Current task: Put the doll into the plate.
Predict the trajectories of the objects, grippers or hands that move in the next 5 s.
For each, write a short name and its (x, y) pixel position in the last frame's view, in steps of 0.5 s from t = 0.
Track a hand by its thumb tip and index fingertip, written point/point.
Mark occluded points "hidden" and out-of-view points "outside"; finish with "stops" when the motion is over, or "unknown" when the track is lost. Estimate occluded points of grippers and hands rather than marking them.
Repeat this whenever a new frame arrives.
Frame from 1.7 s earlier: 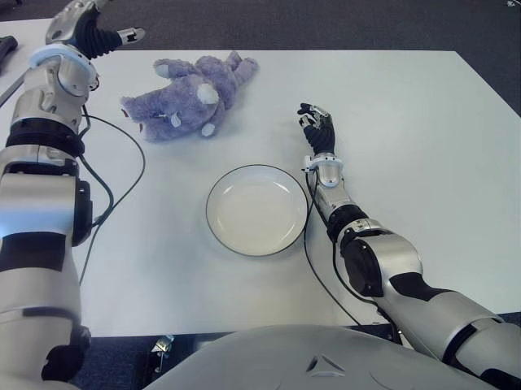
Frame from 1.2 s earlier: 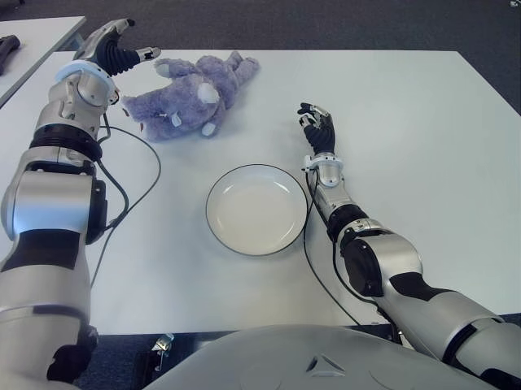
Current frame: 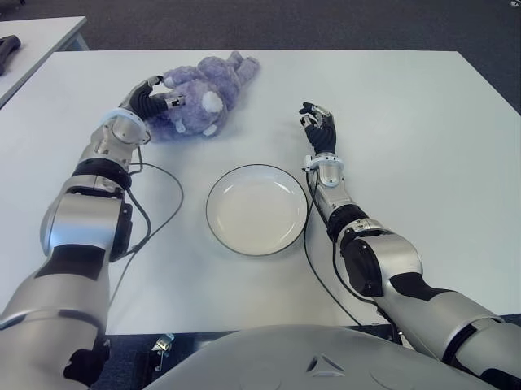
purple plush doll: (199, 96) (206, 98) (211, 100) (218, 102) (232, 106) (248, 110) (257, 112) (259, 112) (253, 110) (246, 107) (237, 104)
left robot hand: (183, 100)/(162, 79) (192, 108)/(171, 86) (198, 114)/(179, 94) (205, 119)/(187, 99) (219, 124)/(202, 103) (231, 129)/(217, 105) (231, 126)/(220, 108) (227, 123)/(219, 109) (219, 119)/(212, 107) (212, 115)/(205, 104) (201, 109)/(195, 100)

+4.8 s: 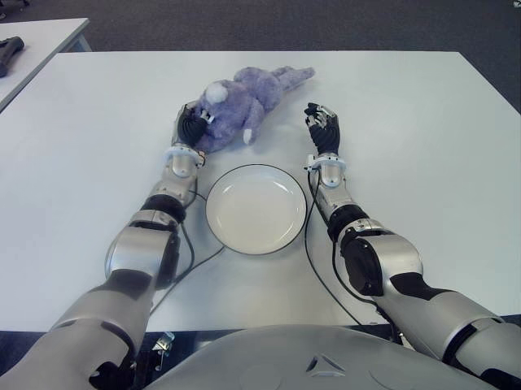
purple plush doll: (242, 106) (230, 100) (220, 91) (213, 85) (214, 94) (215, 102) (220, 114) (227, 127) (237, 142) (248, 156) (255, 159)
left robot hand: (207, 113)/(200, 103) (195, 103)/(187, 93) (188, 88)/(179, 74) (183, 78)/(175, 58) (185, 84)/(178, 62) (188, 90)/(181, 66) (193, 102)/(187, 76) (199, 116)/(194, 90) (213, 132)/(209, 105) (229, 147)/(226, 121) (232, 152)/(228, 129)
right robot hand: (309, 119)/(309, 104) (308, 118)/(309, 104) (309, 118)/(309, 103) (313, 119)/(309, 103) (315, 119)/(310, 104) (317, 119)/(311, 104) stops

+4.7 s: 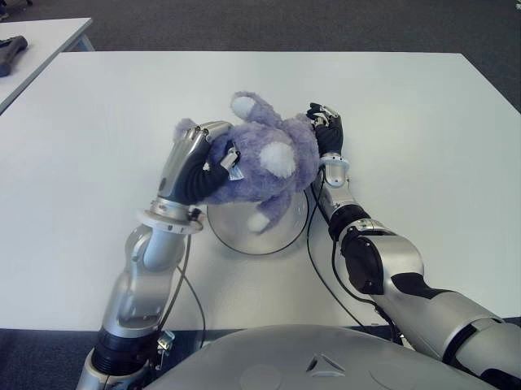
purple plush doll: (252, 159) (257, 159) (261, 158) (260, 160) (260, 162) (260, 167) (260, 175) (260, 181) (259, 182) (257, 182) (254, 180)
white plate with dark rim: (257, 210) (261, 206) (263, 201) (263, 200) (264, 200) (268, 204) (269, 207) (269, 212) (269, 213) (268, 213) (265, 211)
left robot hand: (234, 151)/(231, 126) (230, 152)/(227, 131) (224, 154)/(220, 137) (219, 161)/(214, 144) (217, 168)/(211, 151) (219, 175)/(214, 157) (224, 187)/(220, 164) (227, 202)/(228, 175) (226, 204)/(223, 176) (223, 209)/(222, 178) (216, 205)/(218, 177)

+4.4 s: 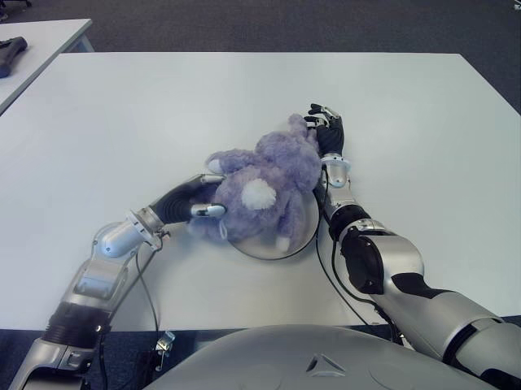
purple plush doll: (258, 182) (255, 180) (252, 178) (249, 176) (239, 173) (230, 170) (221, 168) (217, 168) stops
white plate with dark rim: (269, 214) (266, 212) (263, 210) (260, 208) (249, 205) (237, 201) (230, 198) stops
left robot hand: (225, 210)/(223, 179) (217, 206)/(219, 177) (209, 203)/(215, 175) (202, 199)/(211, 174) (190, 198)/(198, 172) (179, 196)/(186, 171) (168, 200)/(175, 171) (154, 200)/(166, 170) (146, 203)/(163, 173) (134, 205)/(162, 172) (115, 202)/(150, 165)

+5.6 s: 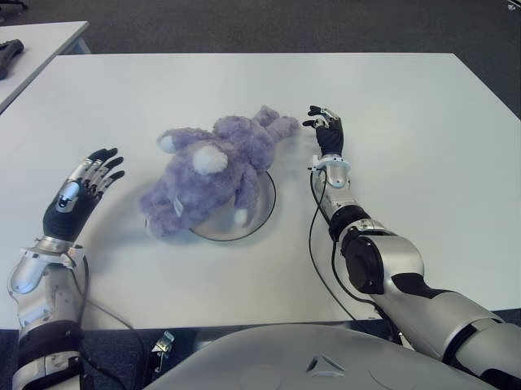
purple plush doll: (217, 169) (217, 169) (217, 169) (217, 169) (220, 169) (223, 169) (226, 168) stops
white plate with dark rim: (226, 197) (226, 197) (226, 197) (227, 197) (229, 196) (232, 196) (236, 195) stops
left robot hand: (76, 186)/(107, 150) (93, 155)/(94, 125) (115, 129)/(102, 116) (132, 120)/(116, 109) (151, 117)/(134, 106) (162, 118)/(146, 106) (169, 118)/(153, 106) (160, 115)/(141, 106) (151, 113)/(128, 105) (149, 113)/(120, 104) (153, 116)/(120, 104)

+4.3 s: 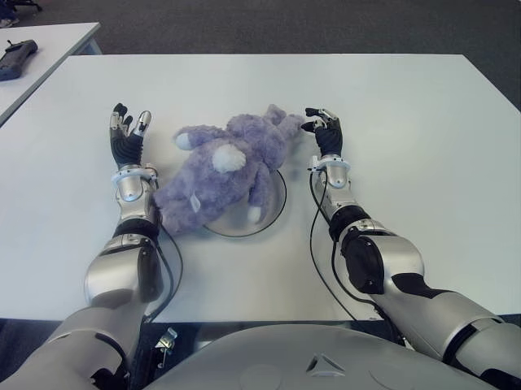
left robot hand: (147, 112)/(121, 104) (151, 115)/(120, 104) (155, 117)/(120, 104) (159, 119)/(120, 104) stops

